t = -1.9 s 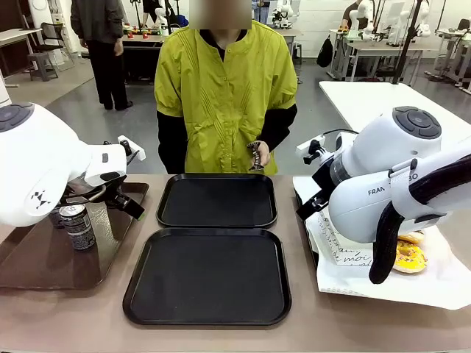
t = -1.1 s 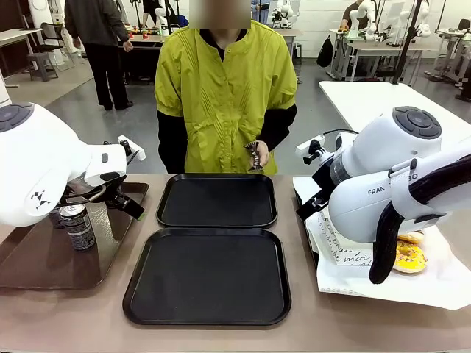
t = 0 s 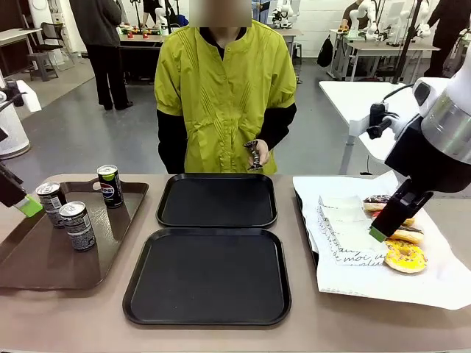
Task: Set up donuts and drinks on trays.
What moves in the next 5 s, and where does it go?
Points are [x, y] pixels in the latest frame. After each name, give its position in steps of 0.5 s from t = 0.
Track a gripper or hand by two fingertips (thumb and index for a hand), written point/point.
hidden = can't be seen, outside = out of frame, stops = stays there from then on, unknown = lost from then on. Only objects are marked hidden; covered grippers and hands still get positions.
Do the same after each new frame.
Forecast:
metal tongs: [253, 155] [253, 155] [253, 156] [288, 156] [324, 155] [359, 155] [417, 166] [415, 167] [405, 160] hidden [350, 147]
chocolate donut with white sprinkles: [382, 204] [382, 204] [382, 204] [382, 204] [382, 204] [382, 204] [382, 204] [383, 202] [382, 188] [375, 150] [361, 137]
hand on the left: outside outside outside outside outside outside outside outside [198, 163]/[195, 170] [263, 163]/[263, 171] [320, 192]/[314, 202]
hand on the right: [254, 144]/[260, 160] [254, 145]/[260, 161] [254, 146]/[260, 162] [292, 144]/[299, 159] [330, 143]/[339, 156] [368, 142]/[378, 153] [417, 163]/[425, 176] [416, 163]/[425, 174] [406, 152]/[417, 157] [366, 142]/[370, 150] [344, 143]/[349, 153]
robot's left gripper: [39, 212]/[22, 189] [52, 212]/[35, 191] outside/[0, 194] outside outside outside outside outside outside [50, 156]/[18, 164] [71, 199]/[34, 195]
robot's right gripper: [403, 206]/[374, 235] [393, 205]/[365, 232] [442, 216]/[430, 205] outside outside outside stops

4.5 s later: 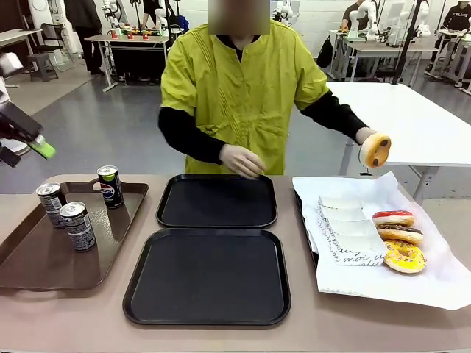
black Pepsi can: [77, 227] [77, 227] [77, 227] [77, 227] [77, 227] [77, 227] [77, 227] [77, 227] [76, 228] [72, 225] [68, 221]
metal tongs: hidden [350, 147] [338, 145] [311, 141] [283, 136] [274, 133] [295, 130] [291, 129] [277, 125] [276, 126] [278, 129]
chocolate donut with white sprinkles: [375, 150] [361, 137] [342, 135] [294, 144] [247, 154] [226, 170] [246, 194] [249, 201] stops
white paper holder with script: [341, 207] [337, 203] [312, 188] [275, 181] [238, 174] [224, 179] [244, 203] [247, 208] stops
hand on the left: [263, 163]/[263, 171] [320, 192]/[314, 202] [298, 175]/[297, 189] [262, 167]/[261, 179] [225, 159]/[224, 169] [210, 164]/[210, 174] [228, 191]/[230, 202] [211, 159]/[211, 166] outside outside outside
hand on the right: [366, 142]/[370, 150] [344, 143]/[349, 153] [333, 139]/[338, 150] [311, 138]/[315, 149] [289, 136]/[291, 148] [280, 134]/[283, 146] [289, 132]/[298, 143] [283, 129]/[293, 140] [270, 124]/[277, 137] [268, 126]/[275, 139] [270, 130]/[277, 142]
robot's left gripper: [50, 156]/[18, 164] [71, 199]/[34, 195] [76, 207]/[41, 204] [76, 203]/[41, 200] [86, 205]/[48, 204] [91, 210]/[53, 209] [93, 218]/[56, 217] [92, 222]/[61, 220] [85, 227]/[70, 226] [87, 226]/[64, 225] [87, 226]/[64, 225]

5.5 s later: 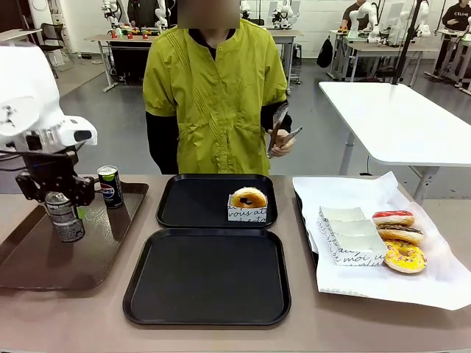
black Pepsi can: [65, 217] [54, 211] [48, 207] [86, 211] [154, 221] [185, 230] [179, 223] [173, 215] [180, 213] [184, 209] [146, 204]
metal tongs: [280, 132] [350, 150] [423, 172] [426, 190] [414, 171] hidden hidden [328, 137] [324, 134] [304, 125] [272, 131]
red glazed donut: [393, 219] [393, 219] [393, 219] [393, 219] [385, 207] [374, 146] [358, 132] [342, 117] [334, 114] [295, 106] [246, 131]
white paper holder with script: [343, 220] [343, 220] [343, 220] [343, 220] [343, 220] [343, 220] [343, 220] [343, 220] [327, 205] [266, 151] [236, 154]
hand on the left: outside outside outside outside outside outside outside [327, 204]/[326, 218] [312, 197]/[310, 208] [251, 140]/[255, 149] [224, 143]/[224, 151]
hand on the right: [272, 133]/[280, 144] [349, 143]/[362, 153] [425, 162]/[433, 174] [426, 185]/[434, 197] [416, 162]/[424, 174] [361, 143]/[366, 151] [340, 141]/[347, 147] [319, 139]/[327, 144] [316, 137]/[324, 142] [301, 127]/[309, 133] [277, 127]/[280, 135]
robot's left gripper: [81, 218]/[57, 215] [63, 204]/[36, 201] [64, 206]/[37, 203] [102, 211]/[78, 205] [169, 222]/[147, 216] [198, 230]/[178, 224] [199, 227]/[178, 221] [187, 216]/[165, 209] [193, 212]/[171, 207] [205, 209]/[185, 204] [157, 200]/[133, 194]

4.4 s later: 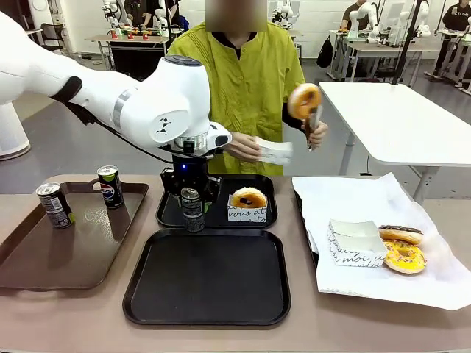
black Pepsi can: [192, 210] [153, 205] [135, 203] [144, 205] [137, 193] [113, 188] [113, 188] [142, 193] [176, 198] [197, 201] [196, 201]
metal tongs: [310, 124] [279, 130] [261, 132] [266, 128] [287, 126] [294, 128] [287, 126] [280, 122] [273, 118] [277, 120] [298, 131]
red glazed donut: [305, 101] [256, 126] [225, 142] [225, 156] [244, 216] [248, 274] [247, 285] stops
white paper holder with script: [272, 151] [242, 153] [224, 154] [226, 166] [246, 231] [248, 283] [248, 292] stops
hand on the left: [257, 139]/[261, 149] [229, 142]/[230, 150] [211, 144]/[210, 151] [211, 154]/[211, 164] [226, 208]/[225, 230] [230, 260]/[223, 288] [205, 169]/[202, 180] outside outside outside outside
hand on the right: [306, 127]/[314, 132] [282, 127]/[286, 134] [268, 126]/[270, 135] [271, 125]/[275, 134] [281, 126]/[290, 137] [286, 129]/[295, 139] [278, 127]/[287, 139] [272, 124]/[279, 136] [266, 121]/[272, 134] [270, 124]/[276, 135] [290, 133]/[298, 143]
robot's left gripper: [205, 210]/[184, 205] [174, 201]/[150, 195] [155, 205]/[131, 199] [164, 207]/[141, 202] [165, 198]/[141, 194] [121, 181]/[94, 177] [129, 188]/[102, 184] [176, 197]/[153, 193] [209, 200]/[189, 197] [207, 202]/[186, 198] [208, 189]/[175, 185]

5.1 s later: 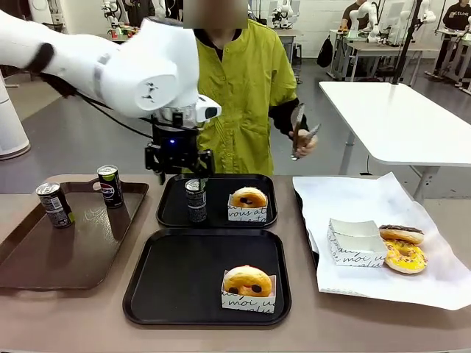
metal tongs: [302, 133] [363, 154] [399, 174] [418, 195] [422, 185] hidden [326, 153] [324, 152] [326, 151] [315, 147] [293, 141]
chocolate glazed donut: [400, 235] [400, 235] [400, 234] [399, 233] [391, 222] [378, 146] [339, 142] [337, 140] [341, 139] [326, 131] [294, 124]
white paper holder with script: [352, 234] [352, 234] [352, 234] [352, 234] [352, 234] [350, 235] [350, 235] [350, 235] [347, 232] [273, 151] [203, 159]
hand on the left: outside outside outside outside outside [191, 171]/[185, 178] [275, 150]/[272, 158] [332, 215]/[331, 236] [333, 224]/[327, 237] [254, 137]/[256, 149] [196, 146]/[191, 160]
hand on the right: [294, 135]/[302, 144] [360, 146]/[377, 154] [397, 165]/[414, 174] [414, 188]/[426, 200] [418, 175]/[426, 188] [384, 143]/[392, 154] [319, 151]/[325, 157] [316, 150]/[322, 156] [317, 149]/[324, 154] [310, 146]/[317, 153] [290, 146]/[294, 152]
robot's left gripper: [203, 188]/[168, 183] [175, 202]/[136, 195] [183, 199]/[145, 193] [182, 191]/[144, 186] [125, 151]/[91, 152] [85, 145]/[49, 147] [64, 165]/[24, 166] [61, 173]/[22, 175] [62, 173]/[22, 175] [56, 173]/[19, 175] [67, 182]/[33, 184]

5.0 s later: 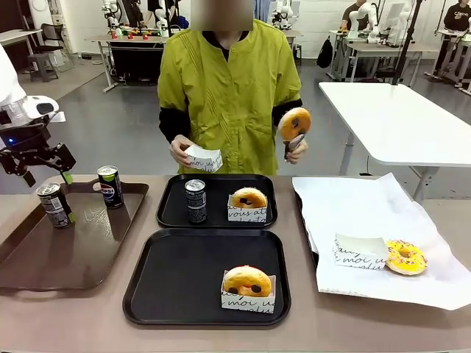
black Pepsi can: [55, 205] [55, 205] [55, 206] [53, 207] [52, 207] [16, 182] [14, 190] [34, 212] [54, 235] [111, 258] [153, 266]
metal tongs: [293, 141] [276, 140] [258, 139] [244, 138] [259, 128] [277, 131] [279, 133] [279, 134] [280, 135] [269, 132] [263, 130]
chocolate glazed donut: [294, 124] [265, 134] [235, 143] [210, 152] [205, 151] [203, 135] [219, 158] [233, 204] [248, 250] stops
white paper holder with script: [203, 159] [206, 160] [208, 162] [210, 163] [208, 160] [207, 146] [221, 170] [235, 212] [249, 255] stops
hand on the left: [196, 146]/[191, 160] [197, 146]/[193, 158] [197, 146]/[195, 156] [198, 146]/[197, 155] [194, 144]/[194, 155] [189, 132]/[190, 142] [198, 150]/[199, 160] [207, 180]/[204, 193] [215, 210]/[209, 226] outside outside
hand on the right: [290, 146]/[294, 152] [275, 141]/[279, 148] [261, 136]/[264, 144] [249, 132]/[252, 141] [265, 132]/[265, 142] [272, 135]/[279, 144] [272, 136]/[280, 145] [272, 137]/[279, 146] [272, 137]/[279, 146] [262, 134]/[268, 145] [257, 131]/[263, 142]
robot's left gripper: [67, 182]/[33, 184] [69, 186]/[35, 188] [65, 195]/[35, 195] [53, 202]/[49, 202] [53, 201]/[48, 201] [24, 175]/outside outside [16, 173]/outside [61, 227]/[39, 219] [115, 265]/[96, 252] [167, 264]/[146, 253]

